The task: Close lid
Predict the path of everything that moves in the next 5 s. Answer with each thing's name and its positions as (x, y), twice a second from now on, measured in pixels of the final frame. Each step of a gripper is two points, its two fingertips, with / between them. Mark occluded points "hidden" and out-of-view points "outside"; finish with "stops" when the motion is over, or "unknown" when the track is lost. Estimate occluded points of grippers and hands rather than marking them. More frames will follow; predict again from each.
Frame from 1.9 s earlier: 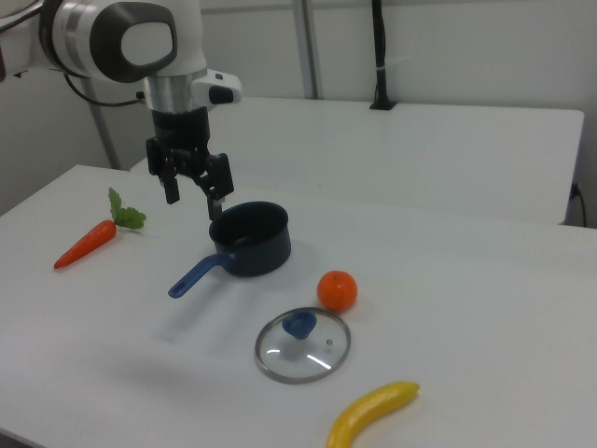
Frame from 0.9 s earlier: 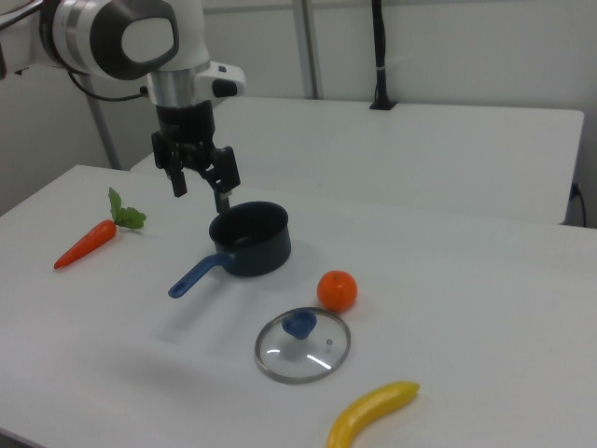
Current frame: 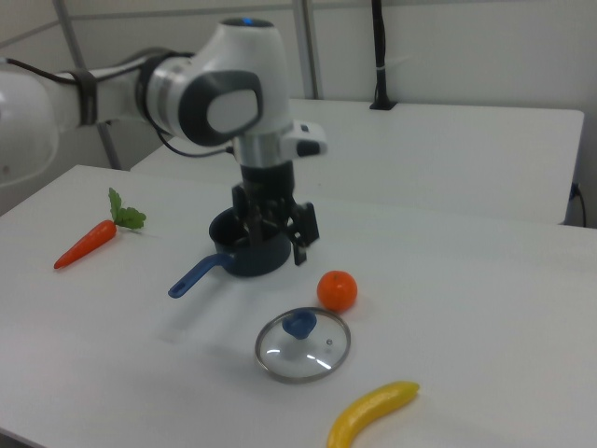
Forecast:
glass lid with blue knob: (303, 344) (303, 344) (303, 344) (303, 344) (302, 342) (303, 323) (305, 278) (274, 252) (245, 228) (247, 220) (248, 213)
gripper: (300, 262)/(260, 245) (327, 314)/(293, 291) (320, 330)/(291, 308) (317, 333)/(291, 313) (312, 334)/(291, 318) (313, 325)/(292, 310) (314, 272)/(294, 256) (277, 239)/(264, 223) (244, 221)/(236, 206) (246, 207)/(240, 191) (246, 208)/(241, 191)

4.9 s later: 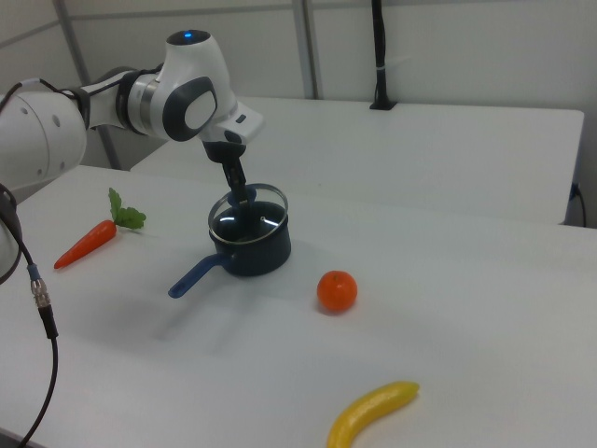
glass lid with blue knob: (248, 213) (246, 216) (245, 220) (243, 224) stops
dark saucepan with blue handle: (243, 244) (241, 246) (239, 248) stops
gripper: (246, 208)/(242, 191) (244, 212)/(239, 195) (242, 214)/(237, 197) (243, 220)/(237, 200) (239, 224)/(234, 208) (237, 230)/(233, 212) (241, 227)/(238, 212) (238, 221)/(235, 205) (238, 221)/(233, 204) (241, 224)/(236, 207) (241, 228)/(235, 207)

